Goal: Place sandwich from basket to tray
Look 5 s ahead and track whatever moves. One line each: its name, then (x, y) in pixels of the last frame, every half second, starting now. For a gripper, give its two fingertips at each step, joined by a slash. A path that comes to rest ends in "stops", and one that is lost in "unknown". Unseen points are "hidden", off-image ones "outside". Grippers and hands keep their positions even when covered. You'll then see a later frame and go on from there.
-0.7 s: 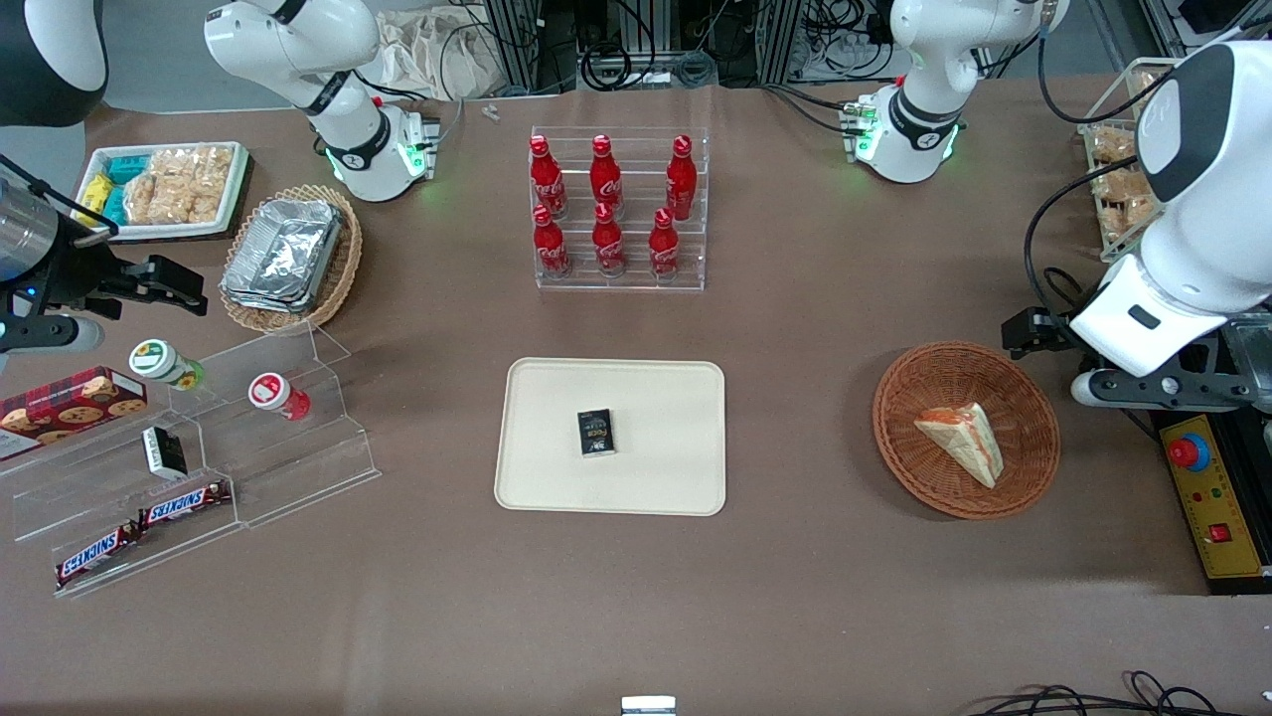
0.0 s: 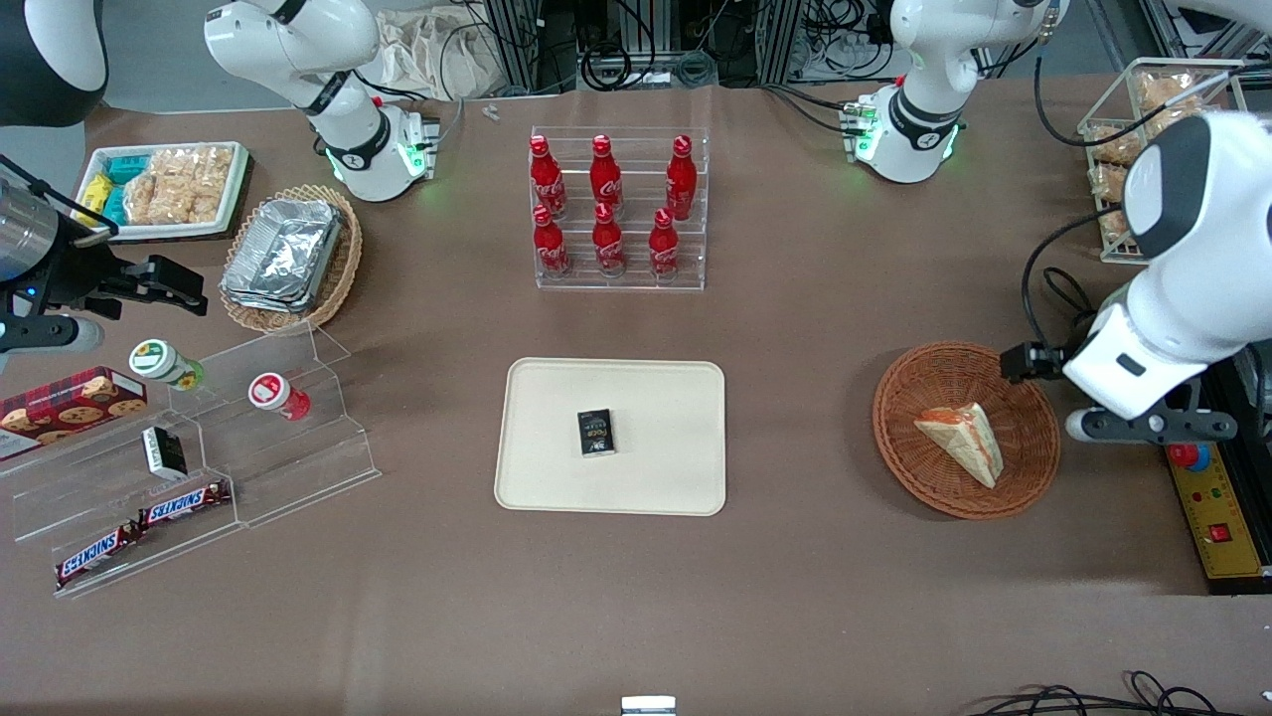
wrapped triangular sandwich: (962, 440) (962, 440) (962, 440) (962, 440) (964, 446) (966, 446) hidden hidden hidden hidden (692, 443)
right gripper: (1083, 406)/(1123, 406) (1035, 425)/(1070, 417) (987, 445)/(1017, 428) (958, 455)/(984, 433) (960, 457)/(982, 437) (964, 457)/(986, 436) (909, 452)/(933, 434) (810, 449)/(835, 439) (711, 446)/(737, 444) (690, 452)/(719, 452) (704, 463)/(740, 463)

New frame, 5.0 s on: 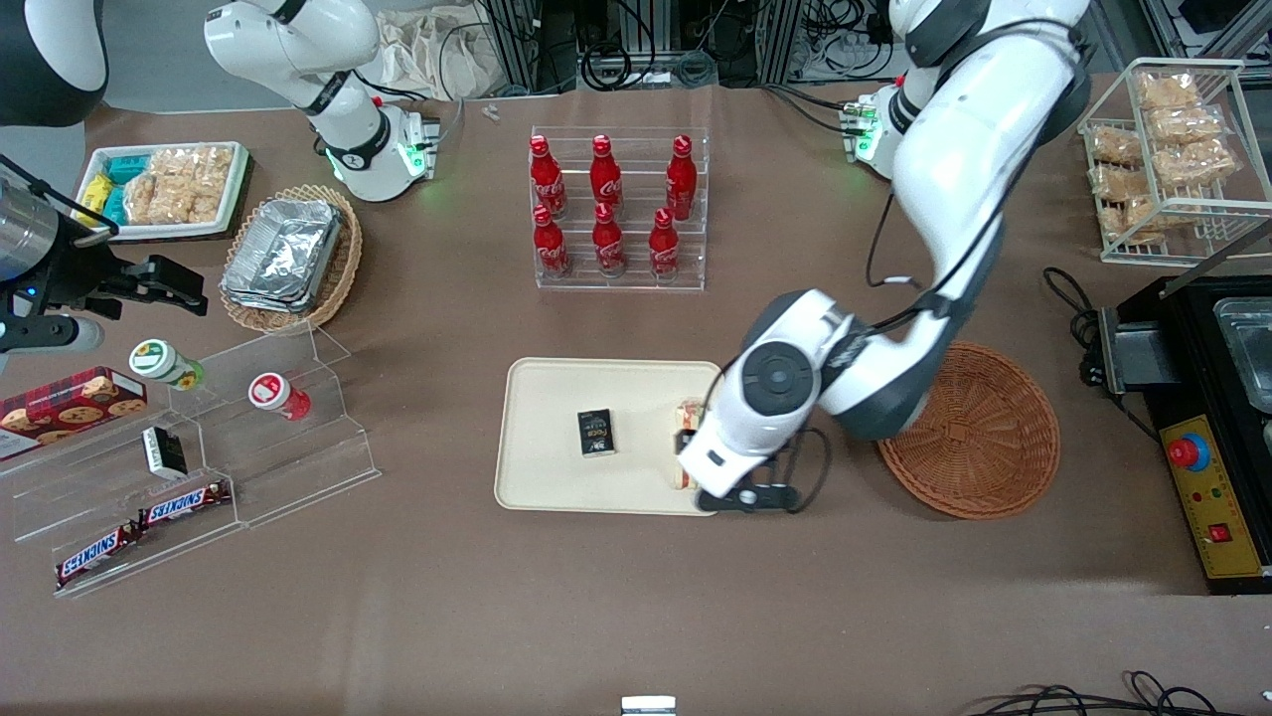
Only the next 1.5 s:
right gripper: (706, 463)/(741, 463) (864, 434)/(899, 434) (1023, 404)/(1056, 404) (1163, 378)/(1195, 378)

